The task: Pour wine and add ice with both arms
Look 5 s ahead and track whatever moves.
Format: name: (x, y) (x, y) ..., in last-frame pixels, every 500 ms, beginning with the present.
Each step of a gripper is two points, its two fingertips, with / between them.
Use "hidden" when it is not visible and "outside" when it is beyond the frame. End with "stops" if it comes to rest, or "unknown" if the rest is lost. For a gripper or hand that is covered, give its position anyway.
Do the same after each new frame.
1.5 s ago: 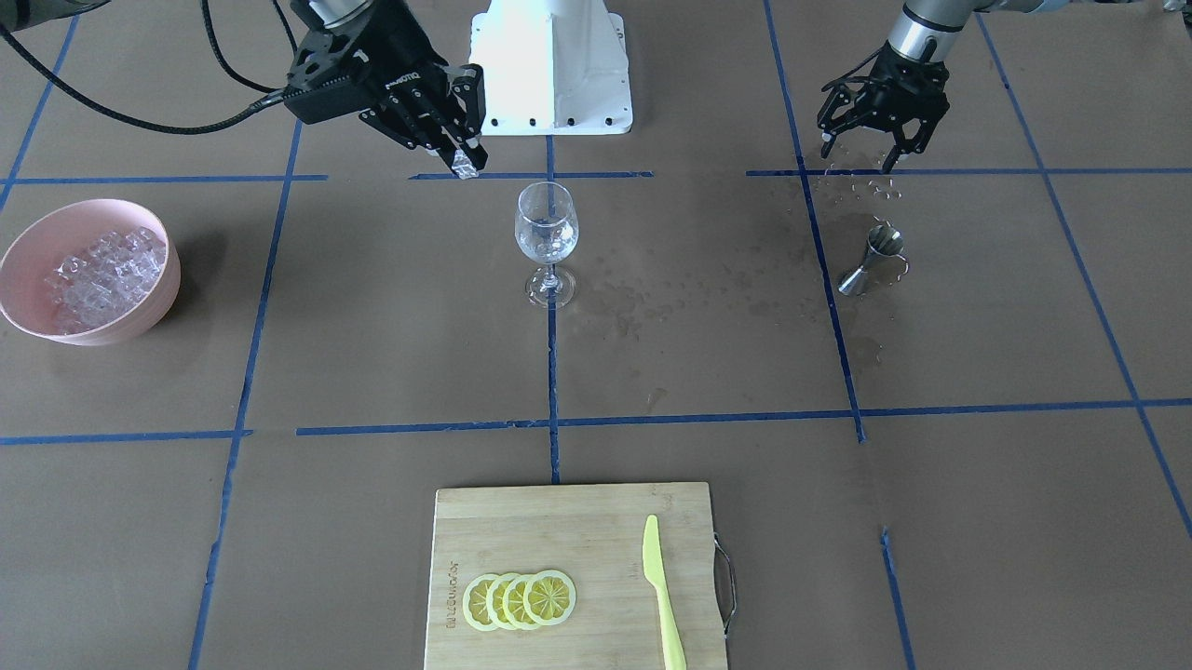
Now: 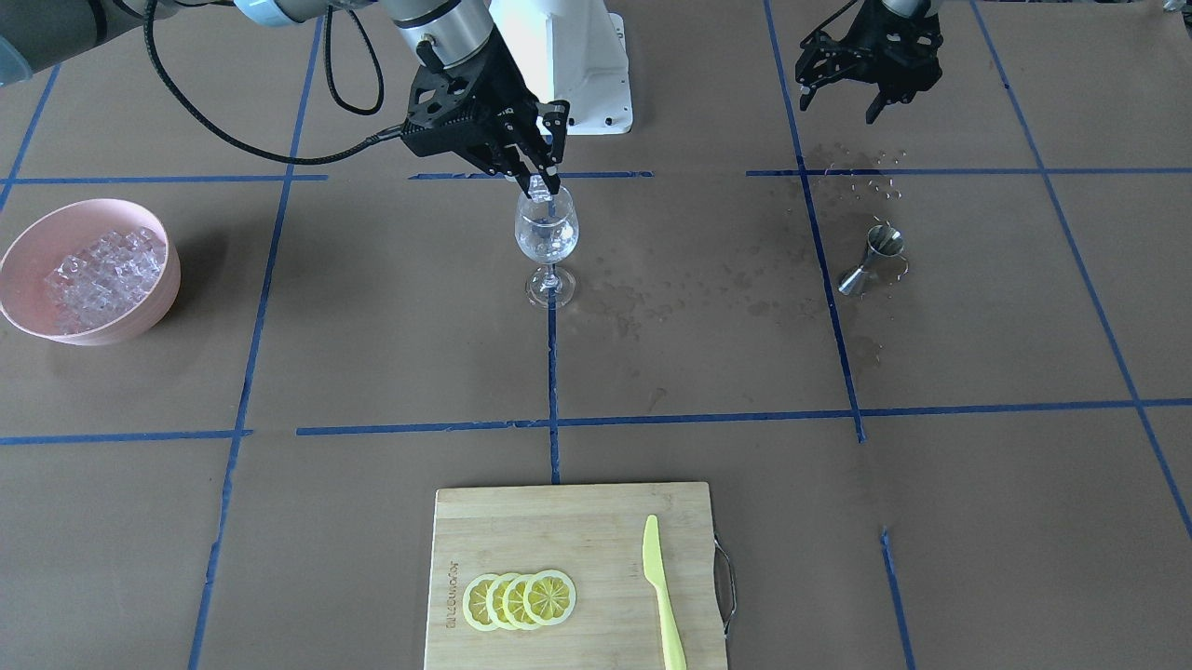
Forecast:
ice cube: (542, 188) (543, 206) (544, 224) (546, 241) stops
robot's left gripper: (866, 120)/(805, 108) (865, 130)/(800, 118) (909, 158)/(827, 146) (997, 207)/(901, 192) (1090, 277)/(992, 257) outside/(1123, 290) outside outside outside outside outside
robot's right gripper: (553, 190)/(535, 193) (575, 178)/(513, 190) (575, 167)/(505, 181) (521, 174)/(446, 186) (396, 240)/(312, 251) (188, 311)/(86, 326) outside outside outside outside outside

